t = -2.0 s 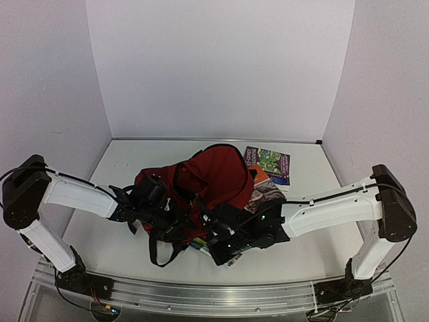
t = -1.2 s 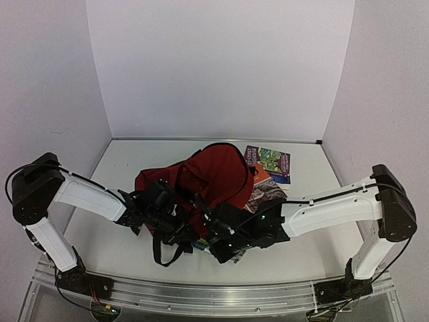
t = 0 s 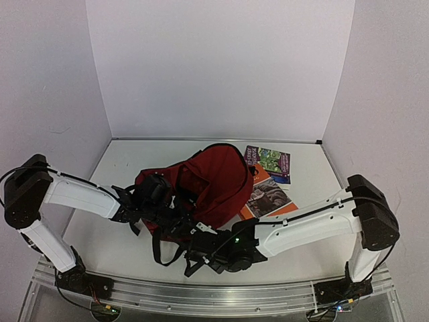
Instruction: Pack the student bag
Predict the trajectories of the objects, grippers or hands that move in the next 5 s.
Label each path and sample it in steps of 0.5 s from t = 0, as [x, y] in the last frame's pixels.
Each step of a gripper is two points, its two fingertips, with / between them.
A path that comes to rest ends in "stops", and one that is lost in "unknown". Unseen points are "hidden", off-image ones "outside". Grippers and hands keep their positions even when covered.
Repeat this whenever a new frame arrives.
red backpack: [195, 190] [194, 192] [192, 195] [191, 197] [191, 198] [189, 199] [184, 200] [175, 203] [168, 207] stops
pack of colored markers: hidden hidden hidden [208, 184] [202, 179] [195, 173] [190, 179] [183, 183] [176, 187] [174, 189] [172, 189]
robot's left gripper: [197, 231]/[201, 227] [161, 192]/[177, 179] [156, 187]/[176, 180] [166, 187]/[179, 183] [173, 187]/[180, 185] [181, 181]/[181, 181] [178, 180]/[178, 180] [172, 180]/[172, 180] [165, 183]/[169, 182] [128, 184]/[141, 174] [106, 203]/[122, 192]
robot's right gripper: [216, 248]/[217, 247] [232, 207]/[234, 206] [218, 173]/[220, 173] [208, 182]/[210, 182] [203, 177]/[204, 177] [196, 168]/[198, 169] [189, 177]/[190, 178] [181, 181]/[182, 182] [172, 189]/[175, 190] [171, 197]/[172, 198] [166, 196]/[168, 197]

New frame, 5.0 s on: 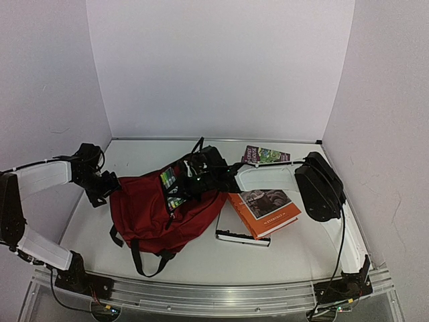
red backpack: [166, 207] [170, 207] [177, 206] [184, 207] stops
orange Good Morning book: [263, 201] [265, 202] [272, 206] [281, 210] stops
white book with black edge: [244, 217] [244, 217] [251, 218] [259, 219] stops
robot's left gripper: [106, 202]/[122, 190] [125, 210]/[126, 209] [143, 204]/[143, 204] [142, 204]/[142, 203] [125, 193]/[137, 184] [138, 195]/[155, 189] [167, 220]/[185, 217] [178, 227]/[189, 226] [181, 223]/[182, 223] [181, 209]/[181, 209] [180, 198]/[180, 198]
robot's right gripper: [166, 196]/[168, 197] [164, 204]/[166, 205] [163, 205]/[165, 206] [172, 198]/[184, 201] [188, 191]/[204, 194] [217, 195]/[236, 197] [241, 192]/[261, 197] [241, 199]/[247, 201] [244, 201]/[244, 201] [245, 191]/[245, 191] [228, 183]/[250, 181]

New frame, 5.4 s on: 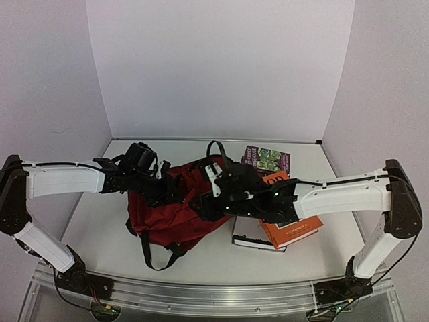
robot's left gripper: [182, 199]/[183, 199] [183, 199]/[183, 199] [181, 197]/[181, 197] [178, 190]/[178, 190] [169, 164]/[170, 164] [183, 187]/[194, 184] [196, 192]/[207, 190] [198, 202]/[209, 200] [204, 206]/[210, 204] [204, 207]/[206, 206] [203, 204]/[203, 204]
robot's right gripper: [192, 203]/[206, 197] [185, 212]/[197, 204] [187, 210]/[192, 206] [193, 210]/[193, 210] [204, 221]/[204, 221] [203, 206]/[215, 201] [227, 197]/[239, 195] stops

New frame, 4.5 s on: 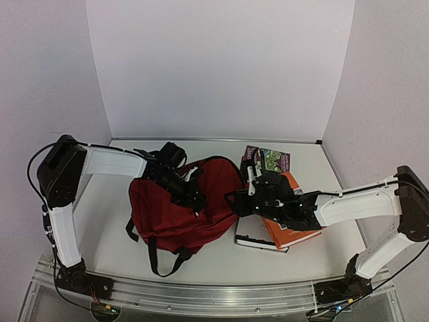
red backpack: [184, 205] [184, 205] [184, 205] [185, 205] [185, 205] [189, 206] [190, 207] [191, 212] [193, 217] [194, 220] [194, 220]
orange Good Morning book: [285, 210] [285, 210] [285, 210] [285, 210] [285, 210] [288, 210] [290, 211] [293, 211] [295, 212] stops
white book with black edge: [263, 219] [263, 219] [263, 219] [263, 219] [263, 219] [265, 219] [267, 219] [271, 219] [275, 219] stops
robot's left gripper: [204, 207]/[206, 206] [203, 204]/[203, 204] [201, 202]/[201, 202] [200, 198]/[201, 198] [201, 198]/[201, 198] [197, 193]/[197, 193] [198, 188]/[199, 188] [193, 180]/[193, 180] [185, 173]/[185, 173] [181, 177]/[181, 177] [164, 171]/[174, 163]
robot's right gripper: [227, 196]/[239, 194] [225, 197]/[237, 195] [201, 215]/[217, 208] [193, 218]/[209, 211] [195, 214]/[199, 212] [201, 214]/[202, 213] [202, 214]/[203, 214] [203, 222]/[203, 222] [210, 230]/[210, 230] [211, 230]/[211, 230] [202, 218]/[222, 211]

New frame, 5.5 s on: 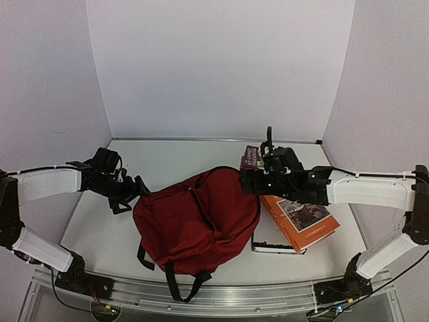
red backpack: [195, 221] [195, 217] [196, 208] [196, 202] [196, 197] [196, 198] [196, 200] stops
robot's left gripper: [131, 208]/[150, 194] [134, 215]/[145, 207] [143, 214]/[143, 214] [150, 215]/[169, 208] [147, 167]/[166, 157] [158, 157]/[177, 151] [171, 159]/[172, 158] [144, 174]/[145, 174] [133, 205]/[141, 195] [147, 210]/[153, 204] [149, 207]/[153, 204]
robot's right gripper: [240, 180]/[266, 180] [248, 202]/[259, 202] [231, 172]/[231, 172] [199, 154]/[221, 153] [218, 175]/[238, 178] [215, 202]/[231, 205] [221, 209]/[221, 209] [230, 186]/[230, 186] [224, 159]/[242, 158] [225, 177]/[242, 175] [227, 178]/[242, 177]

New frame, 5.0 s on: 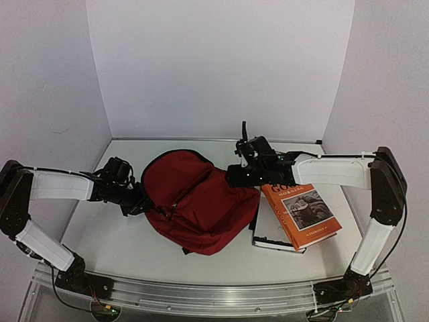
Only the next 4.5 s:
robot's left gripper: [149, 207]/[153, 204] [150, 209]/[152, 207] [151, 203]/[151, 202] [147, 195]/[147, 194] [148, 195]/[148, 195] [148, 196]/[148, 196] [138, 182]/[138, 182] [150, 195]/[155, 191] [158, 207]/[164, 199] [160, 210]/[167, 201]
robot's right gripper: [227, 178]/[242, 177] [222, 177]/[237, 176] [202, 191]/[216, 186] [168, 205]/[178, 200] [158, 210]/[168, 203] [160, 210]/[163, 207] [173, 221]/[174, 220] [178, 220]/[179, 219] stops

